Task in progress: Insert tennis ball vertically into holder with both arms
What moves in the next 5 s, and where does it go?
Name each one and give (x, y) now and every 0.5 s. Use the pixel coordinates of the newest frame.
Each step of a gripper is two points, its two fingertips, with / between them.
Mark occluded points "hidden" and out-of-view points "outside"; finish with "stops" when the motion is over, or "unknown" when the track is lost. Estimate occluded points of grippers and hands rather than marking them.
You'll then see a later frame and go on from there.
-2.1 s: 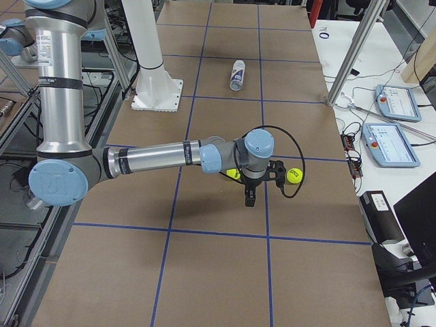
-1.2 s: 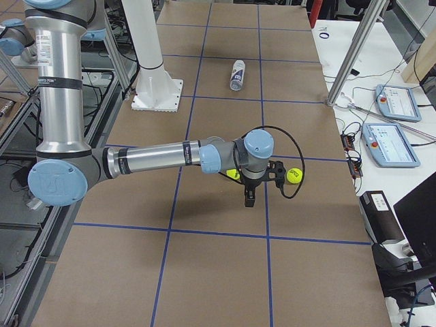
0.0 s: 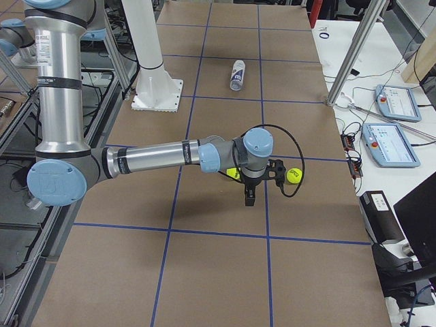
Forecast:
robot's left gripper: outside/(249, 2) (255, 8)/(249, 11) (257, 18)/(250, 20) (256, 38)/(247, 39) (252, 48)/(241, 47) (253, 51)/(241, 51) (251, 60)/(237, 61) (250, 65)/(235, 67) (247, 71)/(232, 72) (244, 75)/(230, 75) (240, 78)/(226, 79)

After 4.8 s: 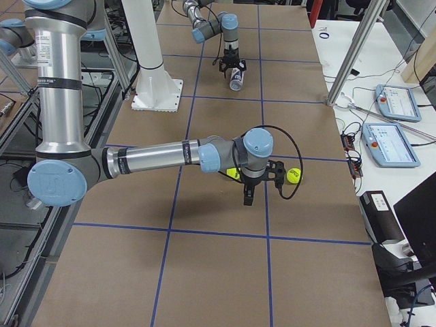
clear tennis ball can: (237, 75) (237, 75) (237, 75) (237, 75) (237, 75) (236, 75) (238, 75) (239, 75) (242, 75) (245, 75) (248, 74)
robot's left gripper: (241, 77)/(227, 78) (241, 80)/(227, 80) (243, 82)/(228, 83) (243, 83)/(228, 84) (242, 84)/(228, 85) (242, 85)/(228, 86) (241, 86)/(229, 86) (247, 81)/(234, 83) (253, 73)/(240, 77) (254, 70)/(241, 74) (260, 60)/(247, 63)
robot's right gripper: (248, 181)/(247, 202) (248, 180)/(247, 202) (249, 180)/(247, 201) (249, 180)/(248, 201) (249, 180)/(248, 201) (249, 180)/(248, 201) (249, 180)/(248, 201) (250, 179)/(249, 200) (251, 177)/(251, 198) (253, 174)/(254, 196) (254, 172)/(256, 194)

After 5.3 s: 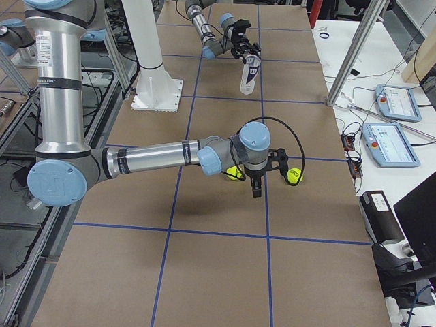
clear tennis ball can: (249, 74) (247, 76) (245, 78) (243, 80) (241, 82) stops
robot's left gripper: (260, 60)/(247, 63) (255, 61)/(242, 64) (254, 62)/(242, 65) (252, 64)/(240, 67) (250, 67)/(238, 69) (250, 67)/(237, 70) (249, 67)/(235, 70) stops
robot's right gripper: (254, 172)/(256, 193) (254, 172)/(256, 193) (254, 171)/(256, 193) (254, 170)/(257, 192) (254, 170)/(257, 191) (254, 169)/(258, 191) (253, 168)/(257, 188) (250, 162)/(255, 182) (248, 153)/(251, 173) (240, 153)/(243, 171) (234, 161)/(236, 178)

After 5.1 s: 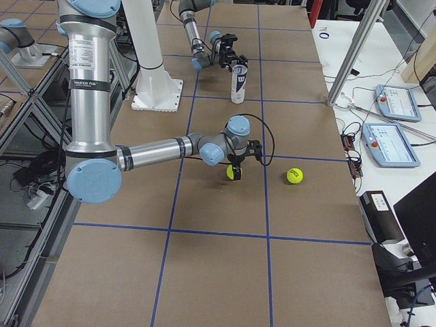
yellow tennis ball: (234, 172) (235, 167) (236, 162) (241, 137) (248, 92) (247, 70) (245, 65) (243, 64) (242, 64) (241, 74) (240, 85)
robot's right gripper: (233, 162)/(236, 179) (232, 164)/(235, 179) (233, 164)/(235, 175) (243, 133)/(244, 144) (249, 86)/(247, 97) (247, 63)/(244, 73) (245, 59)/(243, 69) (243, 60)/(241, 69) stops

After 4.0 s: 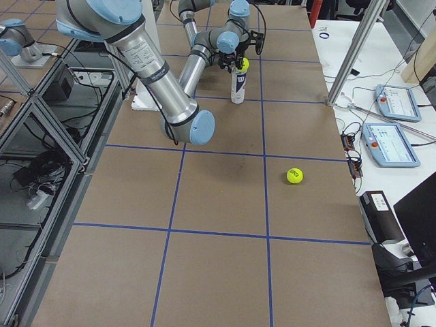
yellow tennis ball: (242, 64) (241, 75) (240, 85) (239, 96) hidden hidden hidden (239, 96) hidden hidden hidden
yellow tennis ball: (294, 176) (294, 176) (294, 176) (294, 176) (294, 176) (294, 176) (294, 176) (294, 176) (293, 165) (291, 153) (288, 138)
robot's right gripper: (242, 60)/(240, 70) (240, 60)/(238, 69) (241, 57)/(238, 71) (244, 65)/(241, 79) (265, 100)/(264, 114) (289, 141)/(288, 155) (296, 164)/(295, 179) (296, 169)/(295, 183) (295, 169)/(294, 182) (295, 169)/(294, 179) (288, 133)/(287, 142)

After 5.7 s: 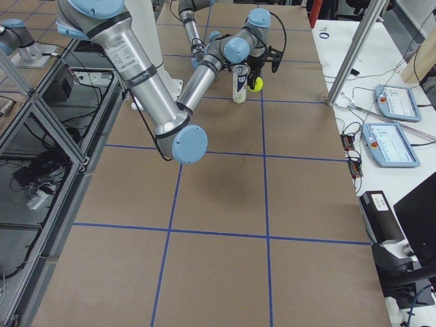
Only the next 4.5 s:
yellow tennis ball: (255, 84) (244, 68) (243, 62) (242, 68) (240, 77) (239, 87) (239, 87) hidden hidden hidden
robot's left gripper: (246, 69)/(232, 72) (246, 69)/(232, 72) (246, 69)/(232, 72) (246, 69)/(232, 72) (246, 69)/(232, 72) (246, 69)/(232, 72) (246, 69)/(232, 72) (245, 62)/(231, 65) (254, 48)/(241, 52) (268, 38)/(259, 43)
robot's right gripper: (257, 81)/(253, 90) (245, 63)/(240, 72) (243, 58)/(238, 67) (246, 56)/(241, 64) (245, 58)/(240, 67) (244, 59)/(239, 69) (244, 58)/(238, 69) (249, 66)/(242, 78) (256, 82)/(251, 95) (265, 111)/(263, 125)

